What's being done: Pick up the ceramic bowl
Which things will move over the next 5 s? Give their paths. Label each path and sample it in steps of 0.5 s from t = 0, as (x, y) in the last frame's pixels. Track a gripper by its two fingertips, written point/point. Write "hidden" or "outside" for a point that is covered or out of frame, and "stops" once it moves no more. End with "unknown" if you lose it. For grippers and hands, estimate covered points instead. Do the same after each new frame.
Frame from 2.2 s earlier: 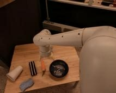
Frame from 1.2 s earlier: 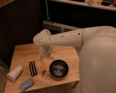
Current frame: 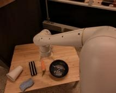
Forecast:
robot's right gripper: (40, 60)/(53, 59) (41, 60)/(54, 59) (47, 58)/(60, 59) (55, 58)/(68, 60) (60, 57)/(72, 60) (61, 57)/(72, 60) (61, 57)/(72, 60) (61, 58)/(72, 61) (60, 59)/(71, 62) (60, 60)/(70, 62) (60, 61)/(70, 63)

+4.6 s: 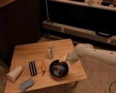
robot's right gripper: (60, 60)/(70, 63) (60, 61)/(70, 63) (59, 61)/(69, 64) (59, 62)/(69, 64) (59, 62)/(69, 64) (60, 62)/(69, 65) (60, 62)/(69, 65) (59, 63)/(68, 66) (59, 63)/(68, 66) (59, 63)/(67, 66) (58, 64)/(66, 67)

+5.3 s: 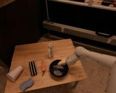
black ceramic bowl: (59, 69) (59, 69) (59, 69) (57, 69) (55, 68) (54, 67) stops
robot's right gripper: (58, 64)/(66, 67) (58, 64)/(66, 67) (58, 64)/(66, 67) (59, 65)/(65, 67) (61, 67)/(62, 67) stops

